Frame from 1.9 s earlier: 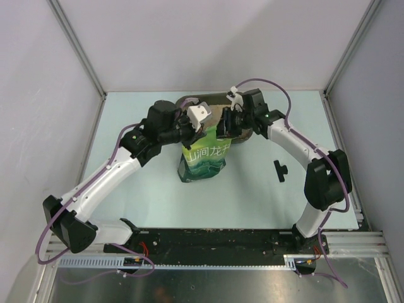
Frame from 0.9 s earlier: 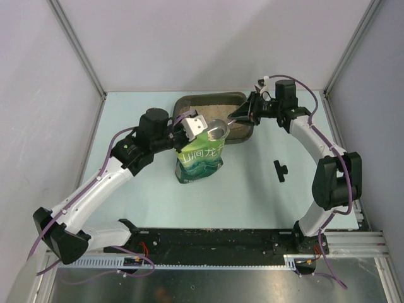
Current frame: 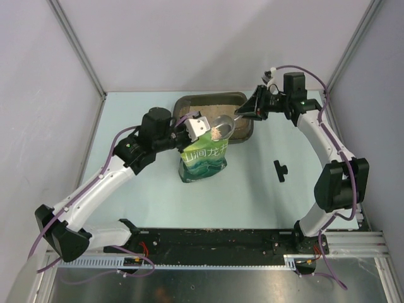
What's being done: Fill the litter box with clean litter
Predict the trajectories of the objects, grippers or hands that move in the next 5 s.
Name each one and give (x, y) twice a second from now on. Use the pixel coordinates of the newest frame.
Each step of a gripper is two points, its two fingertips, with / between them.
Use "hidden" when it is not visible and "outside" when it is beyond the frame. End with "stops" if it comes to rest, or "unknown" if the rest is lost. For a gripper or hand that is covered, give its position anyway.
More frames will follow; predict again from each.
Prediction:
clear plastic scoop: (226, 126) (229, 122) (232, 121) (232, 117) (231, 109) (229, 104) (218, 108) (224, 112) (236, 104) (234, 101) (231, 109)
robot's right gripper: (236, 112)/(237, 114) (241, 107)/(243, 109) (248, 107)/(249, 109) (248, 107)/(249, 110) (246, 97)/(247, 100) (244, 95)/(245, 97) (226, 97)/(228, 98) (233, 98)/(236, 98) (229, 98)/(232, 95) (250, 74)/(253, 72) (245, 93)/(247, 91)

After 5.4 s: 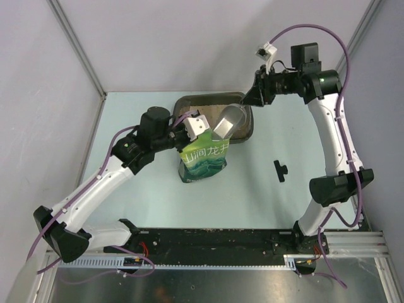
clear plastic scoop: (231, 119) (226, 125) (222, 130) (220, 135) hidden hidden hidden (224, 133) (229, 133) stops
robot's left gripper: (199, 133)/(199, 133) (199, 133)/(199, 133) (200, 132)/(200, 132) (202, 132)/(202, 132) (205, 135)/(205, 135) (208, 137)/(208, 137) (207, 136)/(207, 136) stops
robot's right gripper: (240, 102)/(242, 100) (224, 121)/(226, 118) (223, 118)/(227, 117) (221, 129)/(225, 128) (220, 140)/(224, 139) (218, 143)/(222, 143) (221, 134)/(223, 136) (229, 126)/(231, 129) (239, 123)/(240, 126) (244, 123)/(245, 126) (242, 121)/(244, 123)

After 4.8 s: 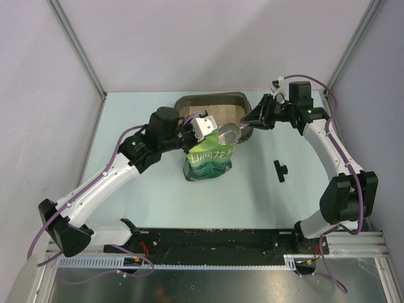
green litter bag: (208, 156) (208, 156) (208, 156) (208, 157) (208, 157) (208, 156) (209, 155) (209, 155) (208, 154) (202, 157) (197, 158)
clear plastic scoop: (232, 132) (232, 131) (235, 130) (239, 129) (240, 128) (240, 126) (241, 119) (244, 110) (245, 102) (244, 99) (243, 99)
robot's left gripper: (204, 135)/(204, 135) (204, 135)/(204, 135) (204, 135)/(204, 135) (203, 136)/(203, 136) (202, 135)/(202, 135) (201, 134)/(201, 134) (200, 135)/(200, 135) (199, 134)/(199, 134) (196, 134)/(196, 134) (172, 140)/(172, 140) (175, 135)/(175, 135)
robot's right gripper: (242, 121)/(244, 123) (244, 119)/(246, 122) (249, 115)/(251, 117) (254, 114)/(256, 116) (258, 114)/(259, 116) (259, 113)/(259, 116) (259, 106)/(259, 109) (262, 99)/(261, 102) (262, 93)/(262, 96) (260, 87)/(261, 90) (253, 88)/(256, 90)

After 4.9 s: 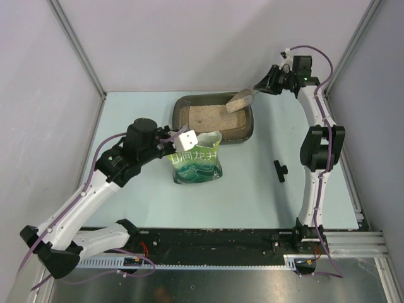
green litter bag: (197, 158) (197, 159) (198, 159) (199, 158) (199, 158) (199, 158) (199, 158) (199, 158) (199, 158) (201, 158) (207, 157)
clear plastic scoop: (243, 99) (243, 98) (244, 99) (279, 114) (260, 155) (260, 159) (263, 160) stops
robot's left gripper: (174, 135)/(174, 135) (178, 137)/(178, 137) (184, 137)/(184, 137) (191, 134)/(191, 134) (192, 134)/(192, 134) (192, 134)/(192, 134) (192, 134)/(192, 134) (193, 135)/(193, 135) (192, 136)/(192, 136) (193, 137)/(193, 137) (203, 134)/(203, 134)
robot's right gripper: (254, 89)/(257, 90) (250, 86)/(254, 87) (250, 89)/(254, 88) (288, 106)/(291, 106) (272, 139)/(274, 140) (272, 146)/(274, 148) (279, 142)/(290, 154) (250, 125)/(263, 125) (219, 136)/(228, 133) (227, 140)/(227, 140) (235, 137)/(241, 136)

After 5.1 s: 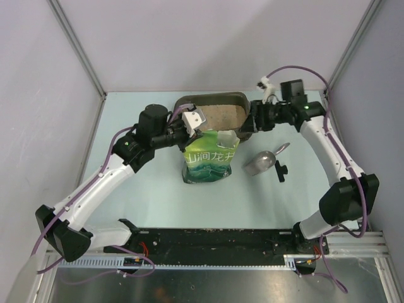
robot's left gripper: (204, 134)/(204, 134) (204, 134)/(204, 134) (203, 133)/(203, 133) (203, 133)/(203, 133) (202, 124)/(205, 130) (199, 91)/(202, 95) (219, 118)/(219, 118) (228, 126)/(228, 126) (221, 119)/(221, 120) (224, 131)/(224, 132) (227, 140)/(227, 140)
robot's right gripper: (239, 131)/(248, 129) (239, 155)/(243, 143) (230, 153)/(233, 141) (227, 149)/(229, 141) (225, 147)/(226, 143) (224, 145)/(225, 143) (225, 144)/(226, 141) (228, 143)/(230, 136) (227, 144)/(231, 135) (225, 146)/(227, 141) (225, 148)/(227, 143)

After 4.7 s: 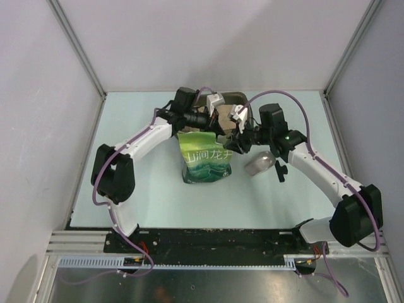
robot's left gripper: (226, 136)/(226, 136) (228, 140)/(228, 140) (228, 140)/(228, 140) (219, 133)/(221, 135) (183, 114)/(190, 122) (171, 125)/(178, 134) (165, 128)/(173, 137) (163, 129)/(172, 139) (168, 138)/(177, 149) (186, 139)/(193, 143) (198, 144)/(198, 144)
robot's right gripper: (224, 147)/(226, 142) (225, 147)/(227, 142) (228, 146)/(232, 135) (230, 145)/(235, 131) (226, 142)/(229, 130) (223, 146)/(224, 135) (222, 145)/(222, 138) (220, 143)/(220, 141) (220, 142)/(220, 142) (221, 142)/(221, 142) (224, 142)/(224, 142)

